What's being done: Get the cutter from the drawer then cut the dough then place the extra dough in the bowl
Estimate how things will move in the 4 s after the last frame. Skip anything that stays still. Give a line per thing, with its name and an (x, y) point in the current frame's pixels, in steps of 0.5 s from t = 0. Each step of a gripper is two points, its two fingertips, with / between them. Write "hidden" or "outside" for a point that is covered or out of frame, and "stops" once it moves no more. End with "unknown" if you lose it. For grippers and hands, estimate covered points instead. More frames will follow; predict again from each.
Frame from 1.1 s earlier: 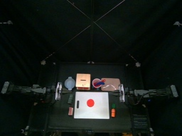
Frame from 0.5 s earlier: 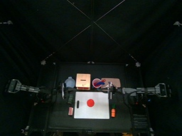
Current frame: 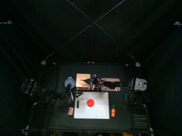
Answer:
left gripper: (83, 93)/(83, 93) (84, 91)/(86, 92) (82, 91)/(85, 92) (81, 90)/(85, 91) (82, 89)/(85, 91) (82, 89)/(85, 90) (82, 89)/(85, 89) (83, 90)/(85, 90) (84, 91)/(85, 92)

